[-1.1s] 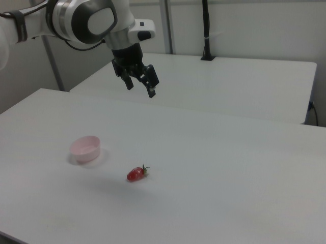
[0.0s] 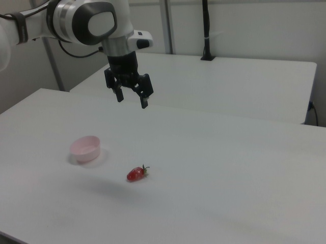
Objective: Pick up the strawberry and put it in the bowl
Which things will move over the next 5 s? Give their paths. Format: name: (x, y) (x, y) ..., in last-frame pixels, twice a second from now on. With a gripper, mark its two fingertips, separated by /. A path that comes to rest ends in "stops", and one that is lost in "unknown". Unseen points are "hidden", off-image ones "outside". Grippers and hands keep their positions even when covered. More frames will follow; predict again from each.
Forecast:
red strawberry: (137, 174) (137, 174) (137, 174) (136, 175) (135, 176) (134, 178) (135, 179) (128, 168) (120, 156) (111, 143) (80, 136)
gripper: (145, 107)/(123, 101) (143, 125)/(121, 119) (157, 154)/(137, 146) (152, 171)/(135, 163) (150, 177)/(137, 172) (147, 176)/(142, 174) (145, 176)/(143, 175) (144, 176)/(143, 176) (141, 160)/(140, 160) (124, 140)/(123, 140) (87, 133)/(86, 133)

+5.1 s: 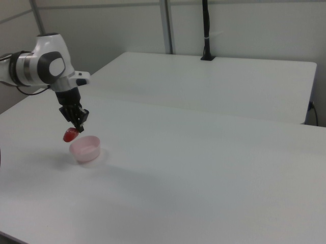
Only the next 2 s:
red strawberry: (71, 134) (78, 143) (83, 148) stops
gripper: (81, 132)/(81, 131) (86, 128)/(86, 128) (93, 139)/(83, 134) (94, 121)/(79, 116) (109, 107)/(90, 103)

